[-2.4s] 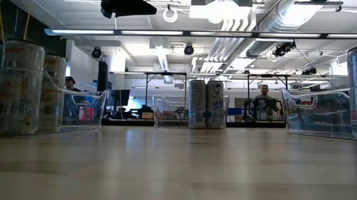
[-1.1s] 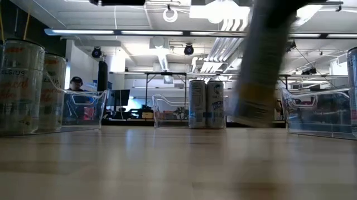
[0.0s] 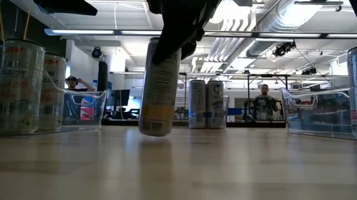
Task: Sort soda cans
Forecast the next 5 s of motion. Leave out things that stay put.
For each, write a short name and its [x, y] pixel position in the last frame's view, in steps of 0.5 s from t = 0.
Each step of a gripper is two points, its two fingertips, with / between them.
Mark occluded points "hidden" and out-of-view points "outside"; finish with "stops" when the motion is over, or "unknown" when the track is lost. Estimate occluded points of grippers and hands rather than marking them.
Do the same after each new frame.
white Celsius can with yellow band: [160, 87] [155, 88] [152, 87] [151, 88] [148, 88] [146, 88] [146, 88] [146, 88] [140, 83] [108, 60] [77, 37]
robot's left gripper: [99, 1]/outside [99, 0]/outside [99, 1]/outside [99, 1]/outside [99, 1]/outside [100, 4]/outside [147, 28]/[154, 9] [161, 39]/[164, 20] [161, 42]/[164, 30] outside [78, 10]/[88, 7]
robot's right gripper: [157, 60]/[161, 68] [153, 63]/[155, 74] [148, 60]/[150, 72] [145, 56]/[149, 70] [138, 39]/[142, 55] outside/[163, 8] [235, 5]/[236, 24] [243, 4]/[241, 26] [243, 5]/[241, 26] [244, 7]/[242, 28] [244, 9]/[242, 30]

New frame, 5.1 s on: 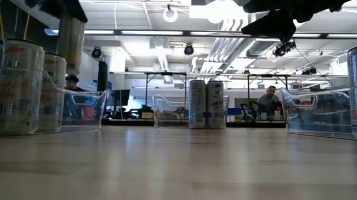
Celsius Tropical Vibe can: [21, 87] [21, 87] [21, 87] [20, 87] [15, 86] [13, 85] stops
robot's left gripper: [75, 15]/[86, 13] [55, 46]/[67, 46] [45, 57]/[59, 56] [48, 57]/[63, 55] [44, 60]/[59, 58] [41, 60]/[55, 56] [42, 60]/[56, 56] [51, 40]/[62, 30] [110, 8]/[114, 0] [130, 53]/[138, 54] [115, 39]/[123, 39]
robot's right gripper: [244, 9]/[242, 30] [245, 10]/[242, 30] [245, 10]/[242, 30] [244, 9]/[242, 30] [244, 9]/[242, 30] [245, 10]/[242, 31] [245, 10]/[242, 31] [245, 10]/[242, 30] outside/[230, 11] [226, 61]/[221, 59] [228, 101]/[225, 96]

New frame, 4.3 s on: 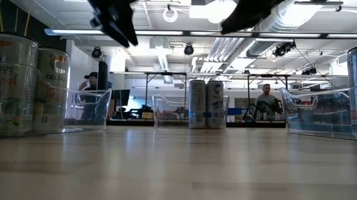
robot's left gripper: [129, 39]/[136, 37] [122, 46]/[130, 47] [114, 34]/[121, 32] [110, 33]/[117, 31] [110, 32]/[117, 31] [110, 32]/[117, 31] [110, 32]/[117, 31] [110, 32]/[117, 31] outside outside outside
robot's right gripper: [222, 25]/[221, 32] [229, 94]/[225, 88] [224, 102]/[221, 98] [223, 94]/[220, 91] [224, 100]/[222, 98] [225, 97]/[222, 98] [222, 86]/[219, 89] [224, 79]/[221, 81] [217, 13]/[213, 19] outside outside

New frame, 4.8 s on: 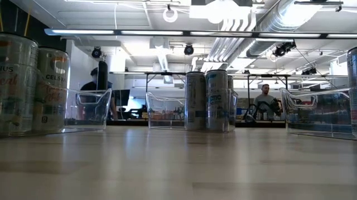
Celsius Tropical Vibe can: [12, 85] [23, 87] [40, 89] [74, 93] [76, 94] [78, 94] stops
Celsius Tropical Vibe can: [51, 91] [58, 92] [69, 94] [91, 97] [93, 97] stops
Celsius Tropical Vibe can: hidden hidden [11, 90] [47, 94] [50, 94] [52, 94] stops
clear plastic bin: [45, 103] [50, 104] [57, 105] [72, 107] [74, 107] stops
clear plastic bin: [192, 111] [192, 111] [192, 111] [192, 111] [192, 111] [192, 111] [195, 111] [203, 110] [203, 110] [203, 110] [199, 110]
white Celsius can with blue band: [216, 101] [216, 101] [216, 101] [216, 101] [216, 101] [216, 101] [216, 99] [215, 97] [215, 97] [215, 97] [207, 96]
white Celsius can with blue band: [224, 102] [224, 102] [224, 102] [224, 102] [224, 102] [224, 102] [228, 101] [235, 100] [235, 99] [235, 99] [230, 99]
robot's left gripper: outside outside [14, 94]/[14, 94] [64, 93]/[64, 93] [43, 65]/[43, 65] [22, 79]/[22, 79] [2, 93]/[2, 93] [10, 92]/[10, 92] outside outside [43, 44]/[43, 44]
robot's right gripper: outside outside outside outside outside/[224, 1] [240, 81]/[232, 79] [243, 101]/[231, 96] [235, 73]/[220, 77] [242, 42]/[233, 44] [256, 83]/[256, 82] [242, 106]/[243, 107]

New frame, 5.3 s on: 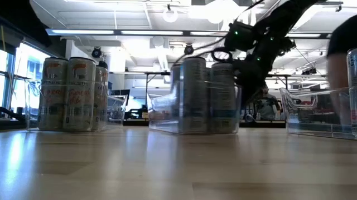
clear plastic bin: [194, 109] [167, 107] [145, 107] [145, 107] [144, 107] [143, 107] stops
white Celsius can with blue band: [181, 98] [154, 98] [137, 98] stops
white Celsius can with blue band: [194, 95] [151, 94] [129, 94] [129, 94] [129, 94] [128, 94] stops
white Celsius can with blue band: [223, 98] [187, 95] [165, 94] [165, 94] [164, 94] [163, 95] [161, 95] stops
robot's left gripper: [52, 33]/[52, 33] [54, 31]/[54, 31] [54, 31]/[54, 31] [64, 25]/[64, 25] [88, 9]/[88, 9] [84, 15]/[84, 15] stops
robot's right gripper: [235, 112]/[235, 112] [203, 119]/[203, 119] [182, 114]/[183, 114] [205, 94]/[205, 94] [164, 93]/[164, 93] [136, 103]/[136, 103] [133, 102]/[133, 102] [191, 31]/[191, 31] outside outside outside

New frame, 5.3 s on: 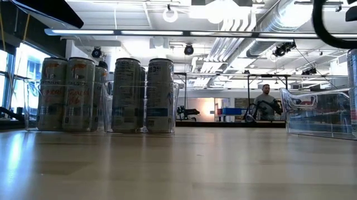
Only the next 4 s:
clear plastic bin: [332, 112] [327, 112] [290, 111] [253, 109] [238, 109] [229, 109] [226, 109] [226, 109] [219, 109]
Celsius Peach Vibe can: [356, 92] [354, 92] [300, 95] [247, 97] [228, 99] [216, 100] [212, 100] [212, 100] [205, 100]
Celsius Peach Vibe can: hidden hidden hidden [255, 94] [243, 95] [228, 96] [221, 96] [221, 96] [209, 97]
Celsius Peach Vibe can: hidden hidden hidden [278, 96] [268, 97] [254, 97] [249, 97] [249, 97] [238, 97]
robot's left gripper: [85, 13]/[85, 13] [84, 13]/[84, 13] [84, 14]/[84, 14] [83, 15]/[83, 15] [83, 15]/[83, 15] [82, 16]/[82, 16] [83, 15]/[83, 15] [95, 18]/[95, 18] [102, 25]/[102, 25]
robot's right gripper: outside outside [324, 78]/[324, 78] [254, 82]/[254, 82] [212, 75]/[212, 75] [192, 50]/[192, 54] [298, 15]/[290, 23] [289, 103]/[289, 103] [260, 105]/[260, 105]

